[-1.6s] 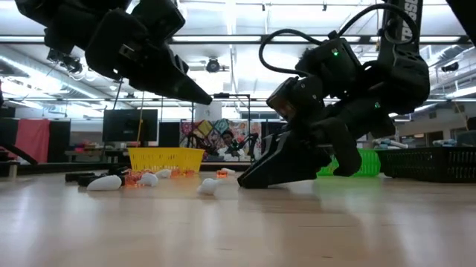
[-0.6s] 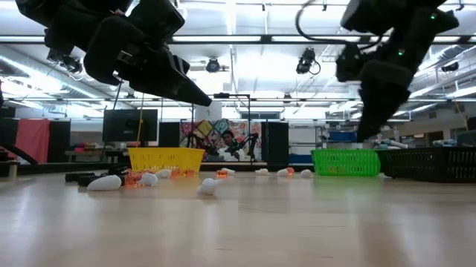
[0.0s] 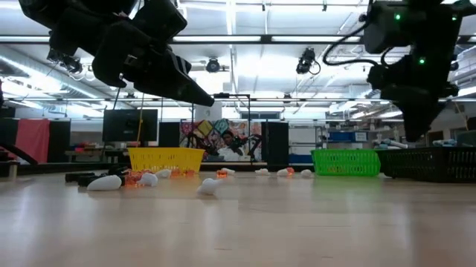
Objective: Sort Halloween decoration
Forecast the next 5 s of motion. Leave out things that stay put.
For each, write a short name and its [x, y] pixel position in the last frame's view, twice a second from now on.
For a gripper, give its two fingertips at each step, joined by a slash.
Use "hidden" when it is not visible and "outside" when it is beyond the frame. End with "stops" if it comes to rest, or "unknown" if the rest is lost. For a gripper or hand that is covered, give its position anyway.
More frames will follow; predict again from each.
white ghost figure: [306, 174] [306, 174] [306, 174] [306, 174] [306, 174] [306, 174] [305, 174] [298, 174] [295, 174] [302, 175] hidden
robot's left gripper: [209, 101]/[209, 101] [204, 106]/[203, 106] [188, 105]/[184, 104] [189, 104]/[184, 103] [185, 105]/[180, 105] [185, 108]/[180, 107] [166, 103]/[162, 102] [162, 98]/[159, 97] [171, 92]/[168, 90] [169, 90]/[166, 87] [165, 96]/[161, 94]
robot's right gripper: [413, 141]/[416, 140] [424, 145]/[431, 141] [351, 119]/[357, 118] [306, 162]/[317, 160] [299, 173]/[311, 170] [302, 178]/[307, 177] [298, 178]/[299, 178] [295, 176]/[300, 173] [286, 167]/[293, 166] [280, 183]/[286, 182] [283, 179]/[284, 179]

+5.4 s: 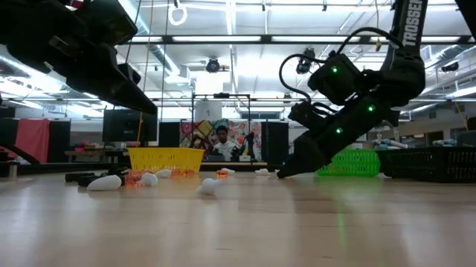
robot's left gripper: [152, 109]/[147, 106] [140, 131]/[135, 129] [142, 126]/[136, 123] [139, 125]/[133, 122] [140, 124]/[134, 121] [146, 122]/[140, 119] stops
robot's right gripper: [278, 178]/[279, 177] [225, 136]/[227, 137] [175, 121]/[179, 121] [167, 143]/[172, 144] [178, 117]/[183, 117] [208, 139]/[214, 140] [211, 173]/[220, 172] [212, 177]/[215, 176] [216, 159]/[218, 159] [211, 165]/[217, 164] [217, 179]/[222, 178]

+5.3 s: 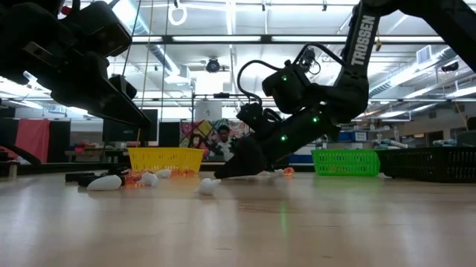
white ghost figure: [278, 173] [278, 173] [278, 173] [278, 173] [278, 173] [278, 173] [282, 173] [289, 173] [294, 174] stops
translucent orange pumpkin: [289, 171] [289, 171] [289, 171] [289, 171] [289, 171] [289, 171] [292, 171] [298, 171] [303, 171] stops
robot's right gripper: [217, 179]/[221, 177] [221, 170]/[224, 168] [246, 133]/[248, 132] [305, 127]/[309, 125] [326, 140]/[331, 138] [308, 133]/[313, 131] [278, 158]/[284, 156] [278, 175]/[288, 173] [271, 172]/[279, 173] [295, 150]/[303, 148] [305, 146]/[307, 140]

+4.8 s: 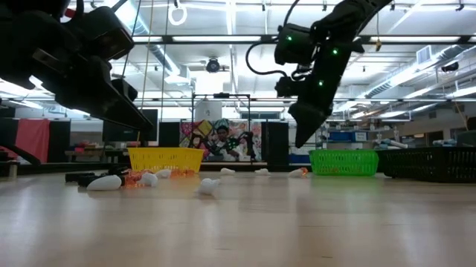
translucent orange pumpkin: [303, 171] [303, 171] [303, 171] [302, 171] [296, 171] [290, 171] [285, 172] stops
robot's right gripper: [298, 147]/[303, 143] [304, 145]/[304, 139] [311, 169]/[305, 161] [307, 177]/[299, 170] [304, 177]/[298, 172] [303, 176]/[299, 173] [293, 173]/[287, 167] [282, 174]/[275, 168] [283, 176]/[277, 170] [284, 179]/[279, 175] [282, 177]/[279, 174]

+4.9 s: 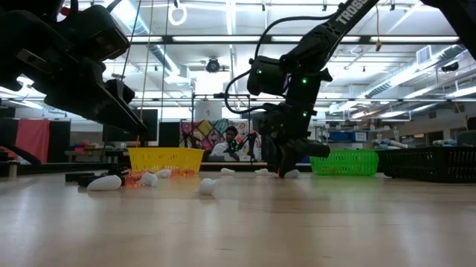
robot's left gripper: [139, 129]/[133, 126] [139, 129]/[133, 126] [139, 129]/[133, 126] [141, 127]/[134, 124] [141, 127]/[134, 125] [151, 128]/[146, 126] [170, 128]/[167, 127] [181, 122]/[179, 122] [173, 130]/[171, 131] [176, 129]/[174, 129] [182, 124]/[181, 124]
robot's right gripper: [283, 177]/[279, 174] [289, 169]/[285, 166] [305, 129]/[303, 126] [327, 151]/[327, 150] [331, 158]/[331, 157] [300, 119]/[302, 118] [260, 100]/[263, 101] [248, 112]/[252, 112] [248, 115]/[257, 116] [274, 128]/[281, 129] [262, 146]/[275, 147]

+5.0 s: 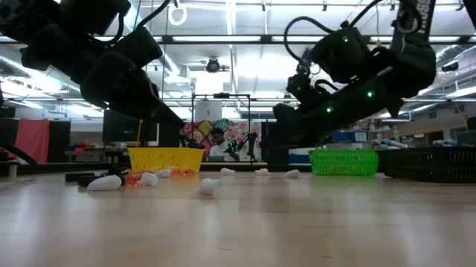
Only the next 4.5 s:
white ghost figure: [292, 174] hidden hidden hidden hidden [282, 125] [261, 125] [207, 123] [174, 131] hidden
robot's left gripper: [182, 124]/[181, 124] [182, 125]/[180, 125] [182, 125]/[180, 125] [183, 111]/[183, 112] [182, 118]/[183, 119] [177, 123]/[178, 124] [179, 103]/[180, 103] [172, 93]/[174, 92] [169, 92]/[170, 91] [169, 92]/[169, 92]
robot's right gripper: [261, 147]/[274, 148] [275, 161]/[290, 158] [274, 176]/[288, 176] [274, 178]/[280, 178] [265, 148]/[271, 150] [272, 124]/[277, 130] [249, 128]/[253, 133] [192, 119]/[197, 123] [159, 129]/[165, 132] [161, 138]/[168, 141]

